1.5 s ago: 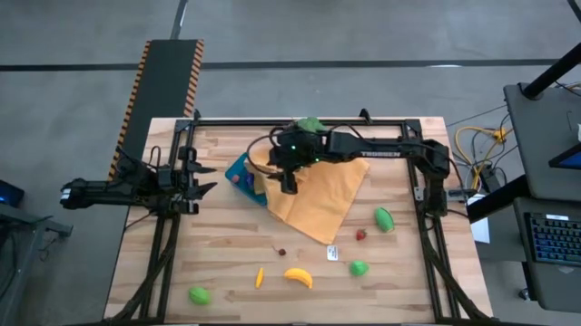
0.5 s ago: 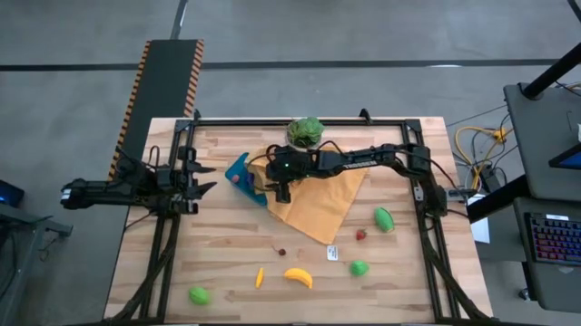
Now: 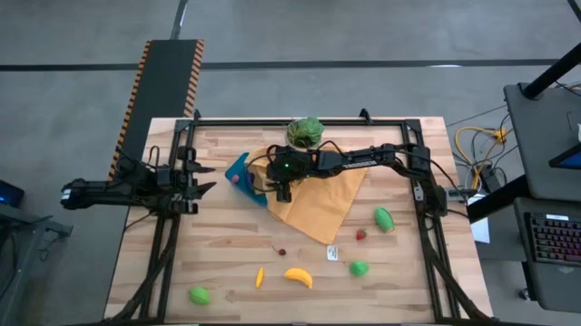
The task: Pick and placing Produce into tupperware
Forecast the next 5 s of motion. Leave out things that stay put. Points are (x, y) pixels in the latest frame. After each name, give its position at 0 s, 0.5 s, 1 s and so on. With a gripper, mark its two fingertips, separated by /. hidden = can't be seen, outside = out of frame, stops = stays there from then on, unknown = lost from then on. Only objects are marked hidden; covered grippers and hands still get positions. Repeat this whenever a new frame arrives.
orange cloth: (311, 191) (311, 191) (311, 190) (308, 189) (301, 185) (309, 170) (330, 148) (351, 126) (364, 123) (370, 139) (369, 154)
robot's right gripper: (267, 184)/(267, 175) (268, 177)/(268, 176) (265, 175)/(265, 175) (265, 158)/(265, 158) (276, 132)/(276, 132) (297, 104)/(297, 104) (338, 70)/(338, 70) (369, 49)/(369, 49) (387, 38)/(387, 38) (401, 56)/(401, 56) (396, 85)/(396, 85)

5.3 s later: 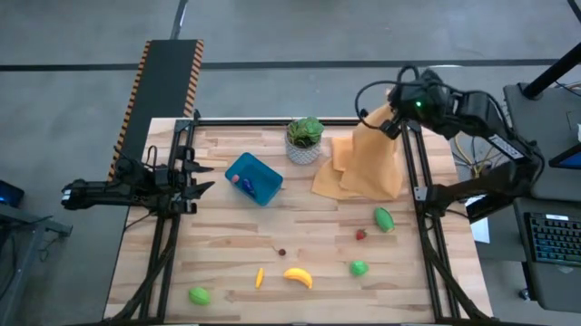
orange cloth: (366, 161) (360, 168) stops
robot's right gripper: (390, 99)/(390, 99) (374, 131)/(374, 131) (371, 147)/(371, 147) (368, 149)/(368, 148) (364, 149)/(367, 144) (350, 169)/(347, 163) (344, 187)/(341, 180) (363, 228)/(347, 213) (365, 229)/(356, 213) (348, 237)/(342, 222) (361, 233)/(358, 219)

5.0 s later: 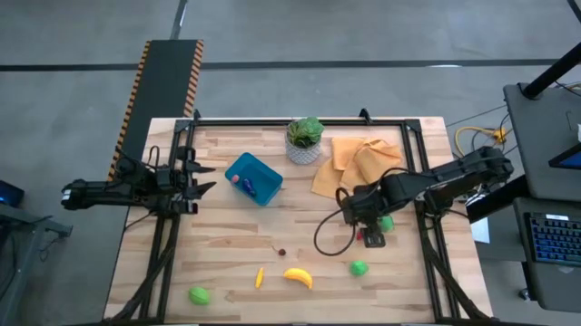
red toy strawberry: (361, 235) (361, 235) (361, 235) (361, 235) (357, 236) (356, 237) (352, 236) (339, 227) (320, 208) (310, 197) (299, 190)
robot's right gripper: (361, 233)/(358, 219) (367, 233)/(365, 221) (366, 235)/(364, 223) (363, 233)/(362, 226) (361, 232)/(360, 229) (363, 235)/(362, 232) (362, 234)/(362, 234) (344, 225)/(344, 225) (321, 209)/(321, 209) (314, 198)/(314, 198) (305, 193)/(305, 193)

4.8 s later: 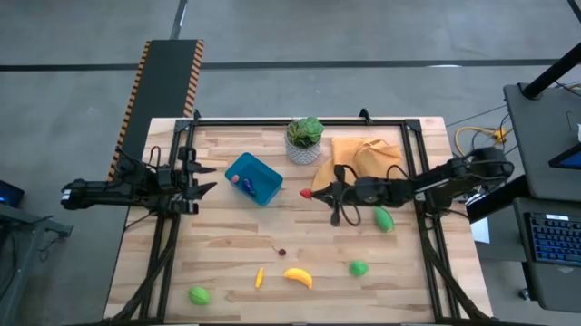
red toy strawberry: (307, 193) (286, 186) (266, 179) (248, 170) (244, 164) (243, 163) (244, 163) (244, 163) (244, 164) hidden (251, 168)
robot's right gripper: (310, 195)/(310, 194) (290, 188)/(290, 188) (268, 180)/(268, 180) (255, 170)/(255, 170) (251, 166)/(251, 166) (252, 163)/(252, 163) (252, 162)/(252, 162) (252, 162)/(252, 162) (251, 165)/(251, 164) (248, 166)/(249, 160) (243, 181)/(241, 176)

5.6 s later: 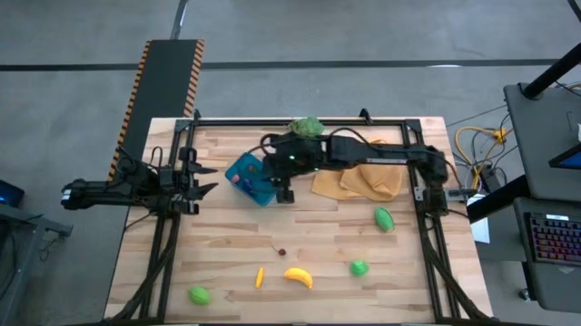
robot's right gripper: (261, 181)/(260, 175) (306, 181)/(306, 176) (364, 191)/(364, 185) (382, 177)/(383, 173) (387, 211)/(388, 208) (382, 227)/(388, 216) (383, 228)/(395, 213) (375, 229)/(387, 214) (379, 228)/(391, 214) stops

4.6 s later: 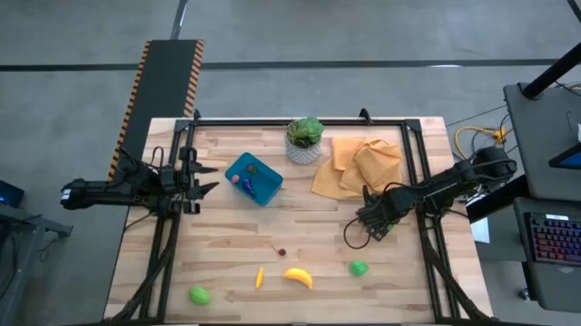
green toy watermelon: (384, 219) (383, 218) hidden (340, 205) (323, 196) (305, 192) (279, 181) (265, 174) (263, 176) (262, 178) (264, 182)
robot's right gripper: (381, 227)/(391, 215) (382, 226)/(389, 217) (371, 222)/(378, 213) (336, 213)/(342, 203) (318, 201)/(323, 190) (298, 199)/(301, 187) (272, 186)/(274, 174) (262, 181)/(264, 170) (263, 187)/(265, 176) stops

